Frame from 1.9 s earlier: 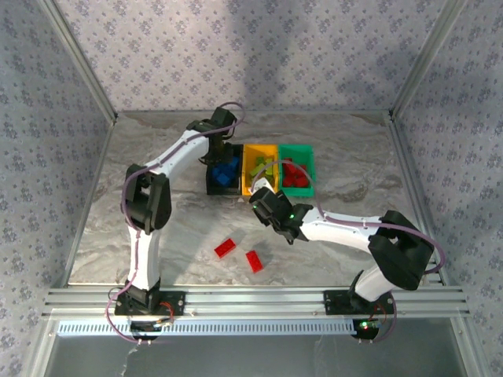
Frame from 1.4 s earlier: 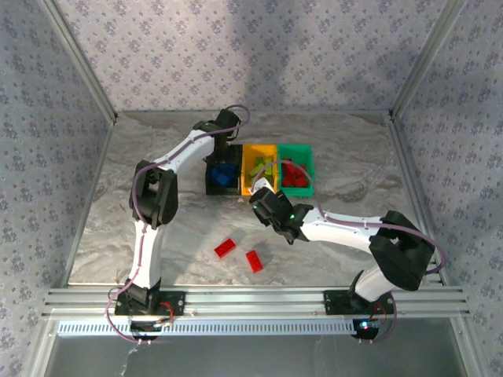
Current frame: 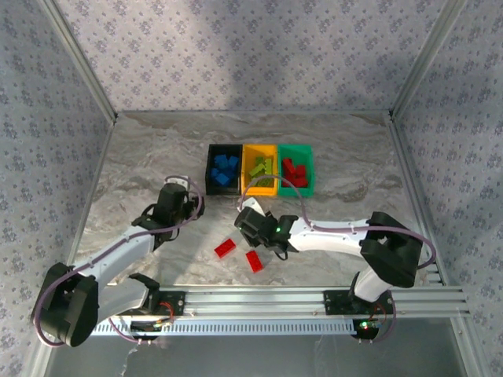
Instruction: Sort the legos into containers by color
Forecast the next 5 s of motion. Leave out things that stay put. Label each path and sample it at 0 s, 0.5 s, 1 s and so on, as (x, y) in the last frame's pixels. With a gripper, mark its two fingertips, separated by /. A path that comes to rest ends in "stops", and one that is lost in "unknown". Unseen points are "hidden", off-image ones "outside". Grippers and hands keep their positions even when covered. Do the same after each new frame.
red lego brick: (254, 262) (254, 262) (254, 262) (254, 262) (254, 261) (252, 261) hidden hidden (294, 161) hidden hidden
robot's right gripper: (249, 230)/(263, 221) (243, 238)/(258, 231) (245, 253)/(260, 245) (249, 264)/(265, 257) (250, 266)/(261, 261) (250, 259)/(257, 257) (252, 218)/(259, 217) (275, 175)/(282, 176) (290, 157)/(297, 157) (292, 161)/(306, 160) (297, 181)/(312, 179)

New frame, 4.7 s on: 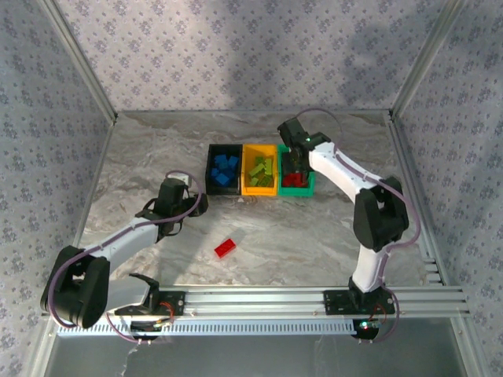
red lego brick: (225, 248) (225, 248) (225, 248) (225, 248) (225, 248) (225, 248) (226, 250) (227, 251) (235, 243) hidden hidden
robot's left gripper: (187, 200)/(203, 199) (189, 201)/(204, 200) (192, 207)/(207, 205) (208, 221)/(224, 221) (215, 226)/(232, 230) (216, 235)/(232, 243) (219, 243)/(234, 252) (224, 248)/(232, 254) (232, 240)/(236, 243) (260, 207)/(265, 209) (281, 174)/(285, 175)
robot's right gripper: (290, 167)/(304, 165) (303, 189)/(317, 187) (305, 195)/(319, 193) (306, 197)/(322, 196) (309, 196)/(325, 195) (311, 195)/(327, 194) (311, 195)/(327, 194) (311, 195)/(327, 194) stops

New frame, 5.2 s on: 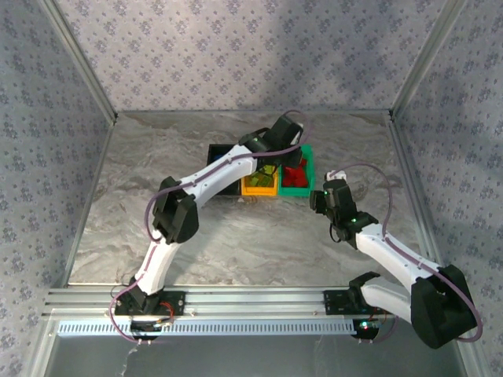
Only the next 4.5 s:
robot's left gripper: (291, 157)/(295, 158) (297, 154)/(301, 155) (283, 159)/(300, 163) (241, 162)/(261, 167) (173, 185)/(197, 183) (139, 194)/(166, 185) (131, 199)/(159, 192) (139, 188)/(165, 183) (144, 184)/(170, 182) (144, 184)/(170, 182)
robot's right gripper: (316, 193)/(332, 194) (316, 194)/(332, 195) (316, 194)/(332, 195) (318, 193)/(334, 195) (328, 189)/(349, 192) (355, 173)/(384, 185) (357, 182)/(386, 192) (348, 183)/(375, 188) (334, 183)/(360, 184) (333, 183)/(360, 183)

